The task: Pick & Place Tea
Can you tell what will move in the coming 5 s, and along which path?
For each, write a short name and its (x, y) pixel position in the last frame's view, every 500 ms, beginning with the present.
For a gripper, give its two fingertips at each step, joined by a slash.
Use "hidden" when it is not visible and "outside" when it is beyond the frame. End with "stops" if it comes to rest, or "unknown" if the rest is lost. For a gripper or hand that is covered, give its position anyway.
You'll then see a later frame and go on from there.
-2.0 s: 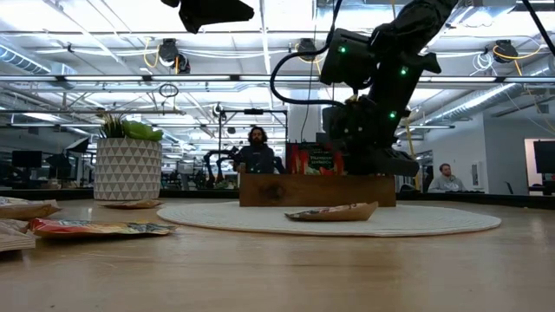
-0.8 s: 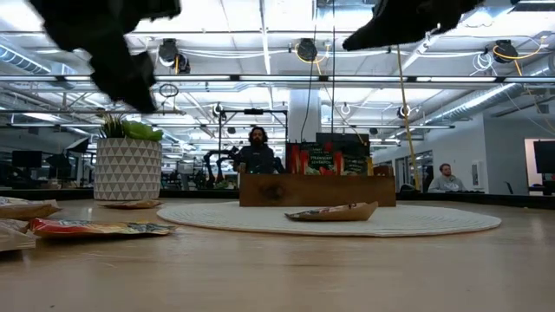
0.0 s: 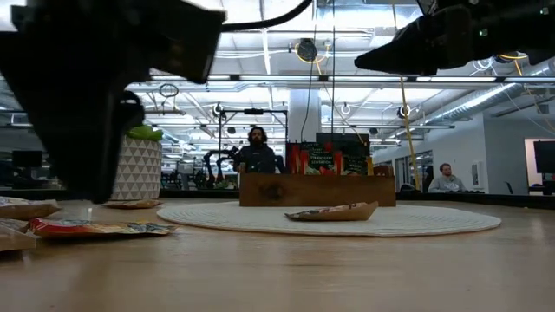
red and yellow tea packet: (101, 228) (87, 227) (87, 227) (77, 227) (50, 231) (45, 231) (45, 231) (45, 231) (45, 231) (44, 230) (41, 231)
robot's left gripper: (109, 203)/(97, 197) (97, 213)/(92, 208) (90, 214)/(73, 215) (74, 233)/(70, 239) (9, 269)/(14, 275) (35, 269)/(35, 269) (137, 181)/(138, 181) (116, 205)/(117, 207) (64, 143)/(61, 126) (23, 201)/(13, 212) outside
robot's right gripper: (352, 64)/(352, 64) (359, 80)/(359, 80) (363, 86)/(363, 86) (363, 86)/(363, 86) (363, 86)/(363, 86) (363, 86)/(363, 86) (361, 78)/(361, 78) stops

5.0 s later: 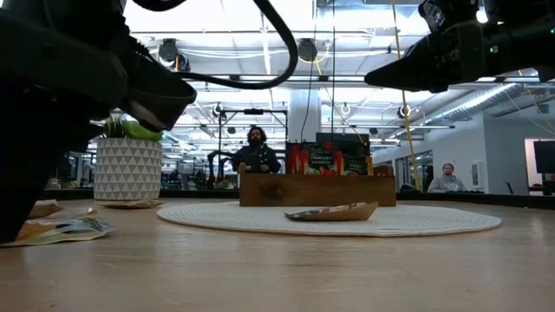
red and yellow tea packet: (41, 231) (36, 220) (219, 95) (295, 65) (304, 74) (305, 74) (319, 86) (349, 118) (362, 146) (358, 165) (355, 171)
robot's left gripper: outside outside (219, 110)/(220, 111) (300, 81)/(301, 83) (307, 89)/(308, 90) (309, 90)/(310, 91) (306, 93)/(308, 96) (298, 61)/(304, 61) (277, 60)/(283, 58) (273, 70)/(279, 68) (271, 74)/(276, 73)
robot's right gripper: (362, 80)/(362, 80) (362, 81)/(362, 81) (361, 75)/(361, 75) (347, 81)/(346, 86) (334, 66)/(330, 76) (312, 78)/(311, 85) (313, 89)/(313, 89) (358, 112)/(358, 112) (358, 152)/(358, 152) (357, 180)/(357, 180) (348, 150)/(347, 147)

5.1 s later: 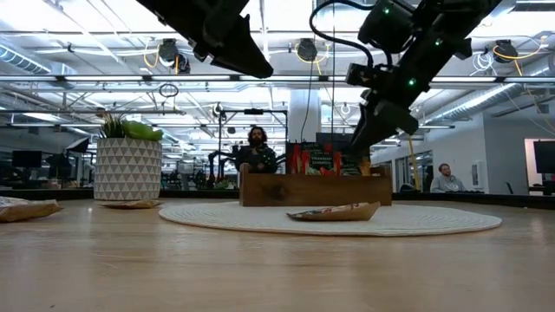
brown tea packet: (336, 212) (336, 212) (336, 212) (335, 213) (326, 172) (316, 135) (306, 101) (295, 80) (282, 78) (270, 75) (265, 103)
robot's left gripper: (271, 74)/(276, 73) (265, 84)/(270, 83) (265, 84)/(270, 82) (265, 84)/(270, 82) (265, 84)/(271, 82) (275, 85)/(281, 76) (280, 79)/(288, 52) (280, 81)/(290, 54) (279, 82)/(289, 55) (279, 75)/(279, 75) (252, 88)/(252, 88)
robot's right gripper: (349, 151)/(348, 147) (369, 136)/(354, 137) (380, 210)/(345, 190) (369, 223)/(350, 210) (353, 197)/(353, 197) (314, 101)/(314, 101) (309, 87)/(309, 87) (300, 81)/(300, 81) (296, 78)/(296, 78) (296, 81)/(296, 81) (322, 83)/(322, 81)

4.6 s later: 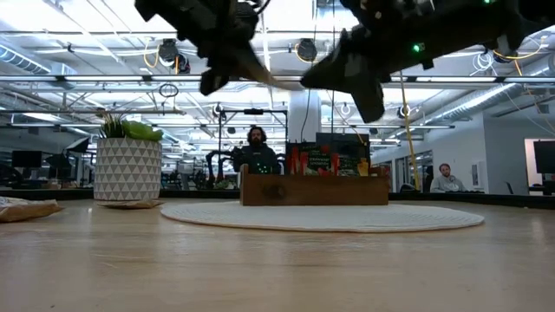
brown tea packet: (267, 75) (264, 110) (261, 145) (258, 166) (256, 174) (256, 176) stops
wooden tea box: (315, 189) (315, 189) (315, 189) (311, 189) (308, 189) (308, 189) (308, 189) (308, 189) (307, 189) stops
round white placemat: (323, 216) (323, 216) (323, 216) (319, 216) (317, 216) (317, 216) (317, 216) (317, 216) (316, 217) (311, 217) (307, 217)
robot's left gripper: (269, 80)/(269, 80) (249, 102)/(249, 102) (268, 139)/(268, 139) (264, 161)/(264, 161) (262, 163)/(262, 163) (259, 152)/(261, 154) (284, 83)/(287, 79) (264, 66)/(264, 61) (260, 76)/(260, 72) (246, 95)/(248, 95) (230, 84)/(231, 83)
robot's right gripper: (301, 85)/(301, 84) (333, 78)/(334, 76) (384, 83)/(384, 83) (393, 96)/(393, 96) (393, 98)/(393, 98) (394, 102)/(394, 101) (380, 122)/(382, 121) (342, 162)/(342, 162) (336, 182)/(336, 182) (336, 131)/(336, 131) (345, 33)/(345, 33)

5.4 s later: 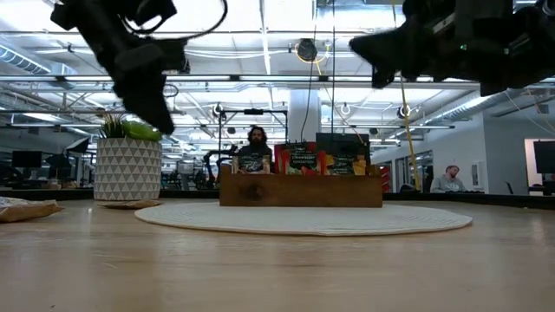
brown tea packet: (131, 205) (131, 205) (131, 205) (130, 204) (128, 203) (126, 201) (194, 116) (243, 130) (252, 160) (251, 174) (251, 175)
robot's left gripper: (176, 134)/(178, 130) (148, 191)/(151, 193) (139, 203)/(145, 206) (135, 205)/(143, 207) (124, 220)/(135, 227) (116, 217)/(118, 217) (183, 115)/(183, 116) (240, 134)/(240, 136) (252, 163)/(252, 165) (248, 160)/(253, 174) (245, 152)/(248, 170)
robot's right gripper: (346, 45)/(346, 45) (338, 73)/(338, 73) (338, 74)/(338, 74) (338, 76)/(338, 76) (338, 76)/(338, 76) (338, 76)/(338, 76) (338, 76)/(338, 76) stops

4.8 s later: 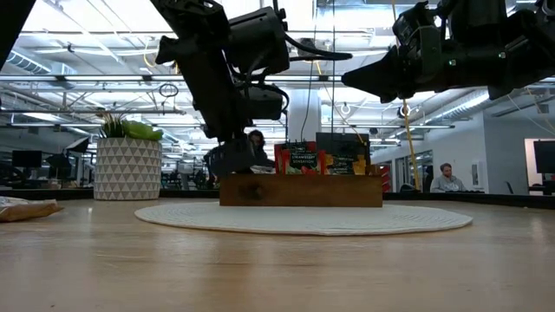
red and yellow tea packet: (345, 172) (345, 172) (345, 172) (345, 172) (345, 172) (345, 172) (345, 172) (344, 173) (340, 173) (336, 173) (331, 173)
brown tea packet: (251, 180) (251, 180) (251, 180) (251, 180) (251, 180) (251, 180) (251, 180) (250, 180) (245, 181) (241, 182) (237, 182)
wooden tea box: (301, 190) (301, 190) (301, 190) (301, 190) (301, 190) (301, 190) (302, 190) (301, 190) (297, 190) (292, 190) (288, 190)
round white placemat: (304, 218) (304, 218) (304, 218) (304, 218) (304, 218) (304, 218) (304, 218) (303, 217) (299, 217) (295, 217) (290, 217)
robot's left gripper: (247, 156)/(250, 174) (245, 148)/(248, 167) (250, 152)/(250, 172) (249, 118)/(251, 137) (263, 88)/(263, 88) (263, 171)/(263, 171) (261, 162)/(261, 162) (257, 176)/(257, 176) (251, 187)/(251, 187) (247, 201)/(247, 201) (246, 183)/(246, 183)

